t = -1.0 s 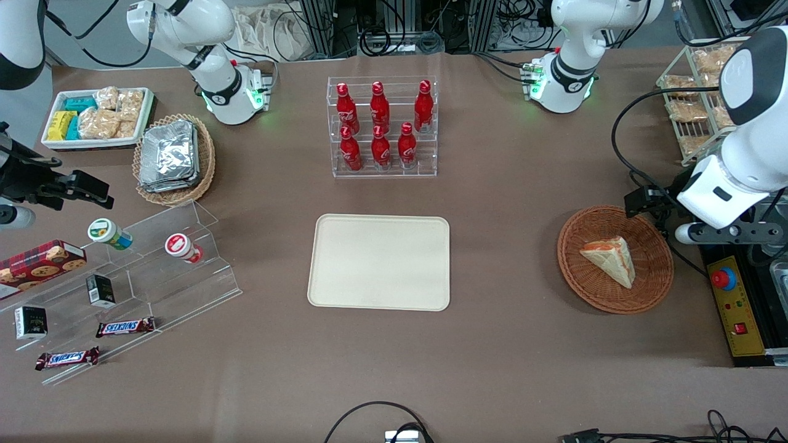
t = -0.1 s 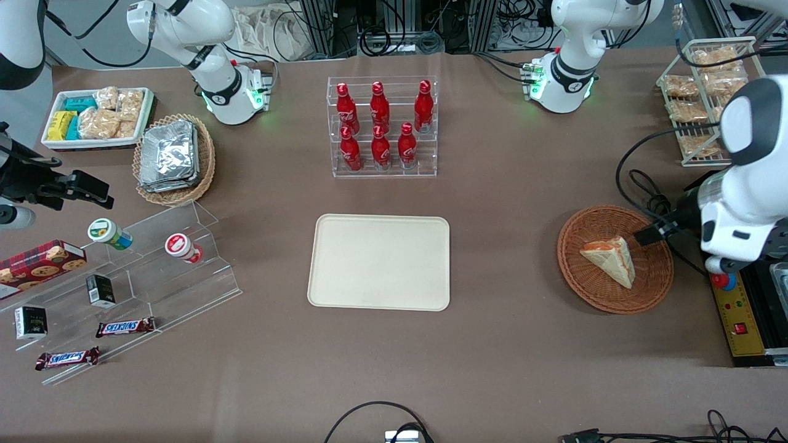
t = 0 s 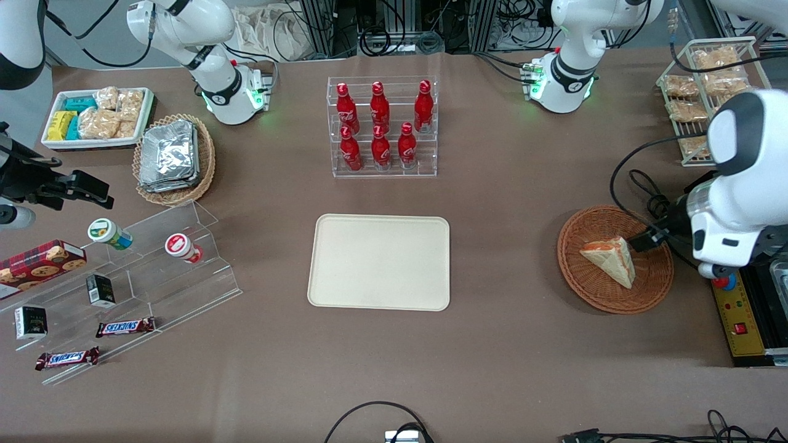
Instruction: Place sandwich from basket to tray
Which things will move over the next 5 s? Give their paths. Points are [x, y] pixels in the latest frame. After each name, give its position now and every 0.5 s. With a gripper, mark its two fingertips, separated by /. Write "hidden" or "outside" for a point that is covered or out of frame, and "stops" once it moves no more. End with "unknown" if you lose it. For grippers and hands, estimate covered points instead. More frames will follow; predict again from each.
triangular sandwich: [611, 260] [611, 260] [611, 260] [612, 261] [613, 263] [616, 264] [636, 260] [626, 261] [532, 265] [455, 276] [428, 268]
gripper: [633, 241]/[666, 218] [621, 261]/[640, 232] [614, 252]/[630, 224] [611, 261]/[626, 233] [607, 264]/[619, 240] [612, 266]/[617, 255] [631, 263]/[637, 258] [631, 251]/[640, 248] [524, 250]/[534, 249] [452, 262]/[460, 262] [428, 259]/[436, 259]

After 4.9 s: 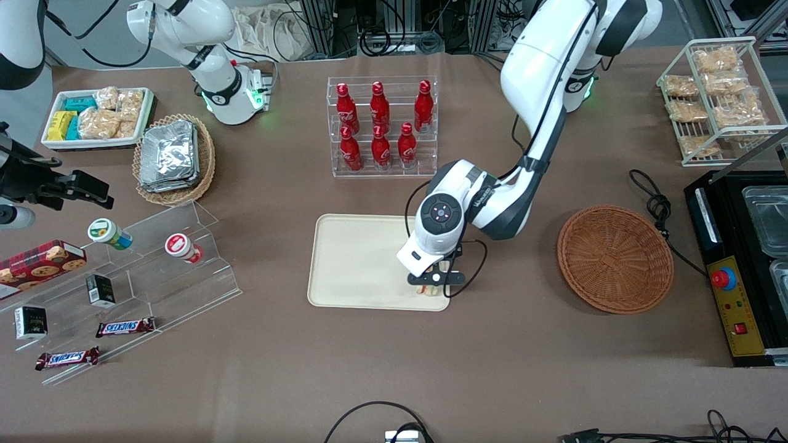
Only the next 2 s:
gripper: [429, 259]/[436, 259] [430, 257]/[436, 257] [422, 254]/[450, 253] [454, 238]/[490, 235] [542, 213]/[583, 213]

